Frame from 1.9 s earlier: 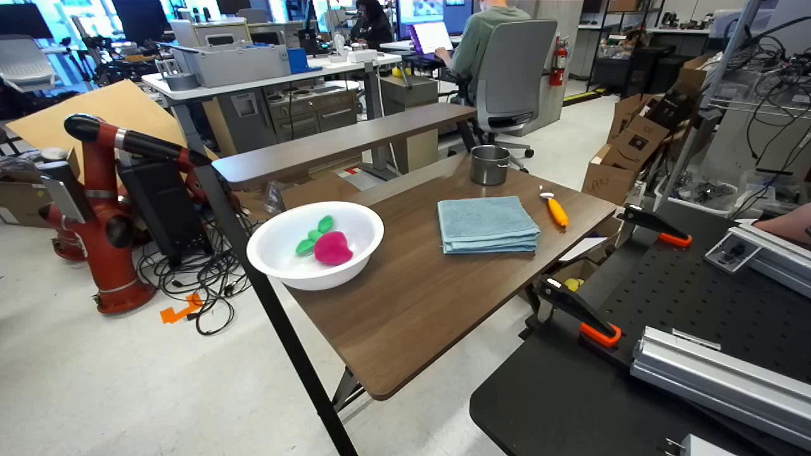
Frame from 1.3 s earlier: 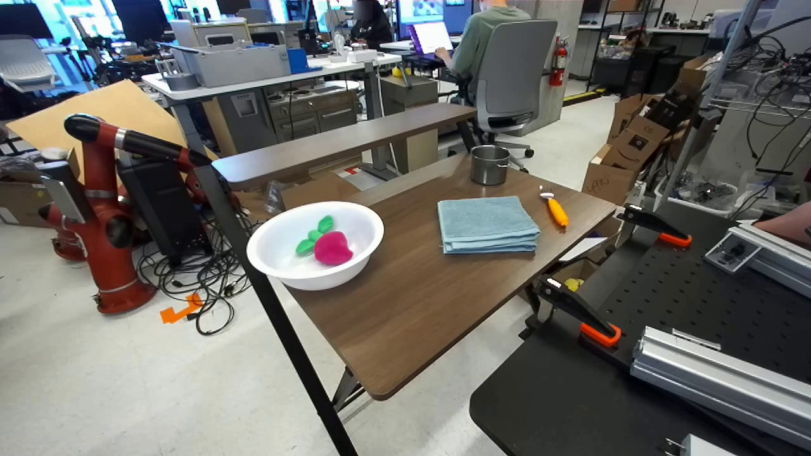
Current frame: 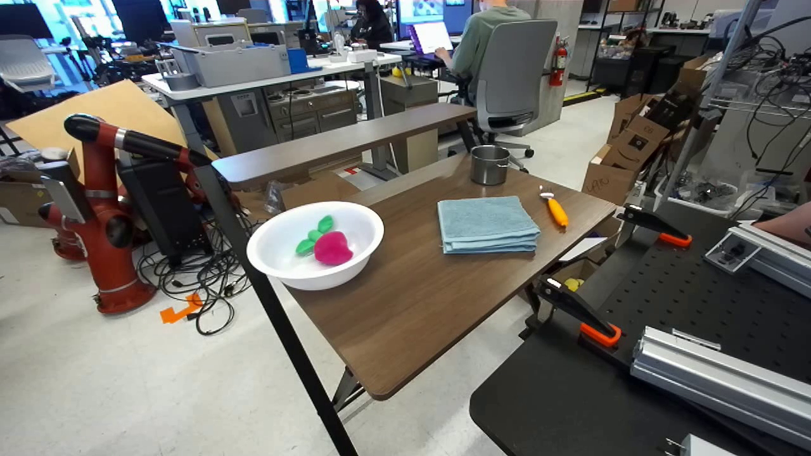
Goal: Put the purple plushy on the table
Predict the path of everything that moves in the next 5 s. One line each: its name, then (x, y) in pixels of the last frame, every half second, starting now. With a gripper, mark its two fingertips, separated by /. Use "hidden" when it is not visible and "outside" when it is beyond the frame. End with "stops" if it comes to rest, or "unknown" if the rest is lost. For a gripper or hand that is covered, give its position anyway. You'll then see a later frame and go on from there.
gripper: outside outside outside outside outside (411, 56)/(337, 53) (374, 126)/(303, 136) (373, 175)/(310, 192) (376, 205)/(318, 223) (375, 211)/(319, 228) (378, 221)/(324, 236)

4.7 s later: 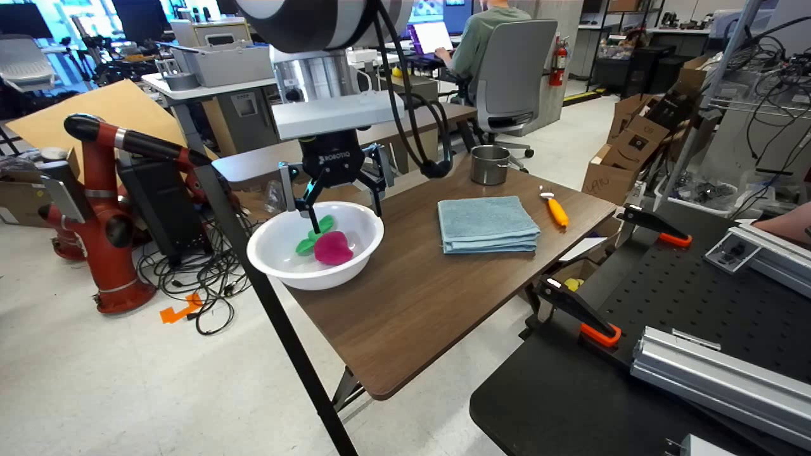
purple plush radish with green leaves: (327, 243) (327, 243) (327, 243) (328, 243) (329, 243) (335, 242) (332, 240) (317, 224) (338, 201) (402, 177) (475, 153)
gripper: (377, 215)/(321, 230) (378, 223)/(324, 238) (373, 228)/(321, 241) (369, 232)/(318, 244) (364, 238)/(324, 247) (348, 245)/(337, 248) (341, 244)/(338, 245) (322, 231)/(319, 232) (335, 199)/(331, 200) (422, 176)/(418, 176) (490, 153)/(486, 153)

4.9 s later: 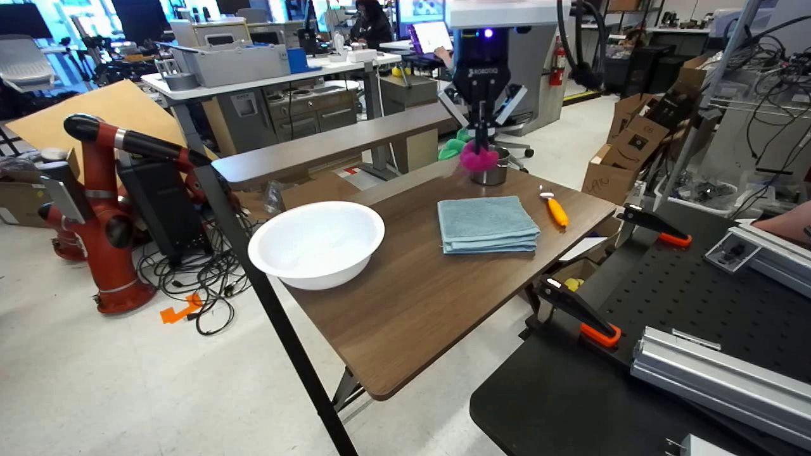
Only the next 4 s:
purple plush radish with green leaves: (471, 153) (493, 152) (481, 159) (468, 162) (455, 182) (452, 189) stops
gripper: (483, 153)/(480, 153) (505, 151)/(502, 151) (487, 159)/(485, 158) (477, 162)/(474, 161) (461, 183)/(459, 182) (462, 193)/(450, 190) (472, 186)/(439, 179) (468, 155)/(427, 142) (474, 148)/(429, 135)

